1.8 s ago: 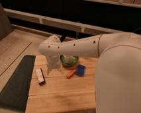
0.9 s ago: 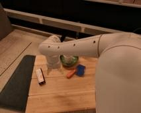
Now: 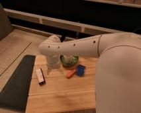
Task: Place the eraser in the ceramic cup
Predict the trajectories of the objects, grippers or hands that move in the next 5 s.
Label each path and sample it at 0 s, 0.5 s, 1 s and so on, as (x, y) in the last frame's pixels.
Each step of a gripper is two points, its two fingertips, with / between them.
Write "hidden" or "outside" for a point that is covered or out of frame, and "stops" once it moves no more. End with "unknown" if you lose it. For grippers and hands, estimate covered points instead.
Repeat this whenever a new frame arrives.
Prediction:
robot's right gripper: (49, 75)/(63, 73) (49, 75)/(63, 73) (49, 75)/(63, 73) (49, 75)/(63, 73) (49, 74)/(62, 72) (45, 70)/(58, 67) (40, 68)/(52, 65) (34, 70)/(47, 66) (30, 72)/(42, 68) (30, 75)/(42, 71) (32, 77)/(43, 72)

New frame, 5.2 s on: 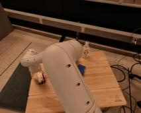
black and white eraser: (41, 77) (41, 77) (40, 77) (44, 72) (52, 66) (61, 62) hidden hidden hidden hidden hidden
robot's right gripper: (32, 77)/(44, 73) (33, 78)/(44, 74) (38, 77)/(40, 76) (41, 71)/(42, 71) (50, 64)/(51, 64) (60, 58)/(61, 58) (64, 54)/(65, 54) (67, 54)/(68, 53) (70, 50)/(71, 50) (70, 48)/(71, 48) (68, 46)/(69, 45)

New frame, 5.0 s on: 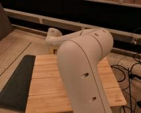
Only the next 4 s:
robot's right gripper: (68, 46)/(69, 45) (67, 45)/(68, 44) (66, 45)/(67, 44) (66, 45)/(67, 44) (65, 47)/(68, 46) (63, 48)/(72, 45) (62, 49)/(73, 45) (62, 49)/(73, 45) (59, 49)/(72, 46)

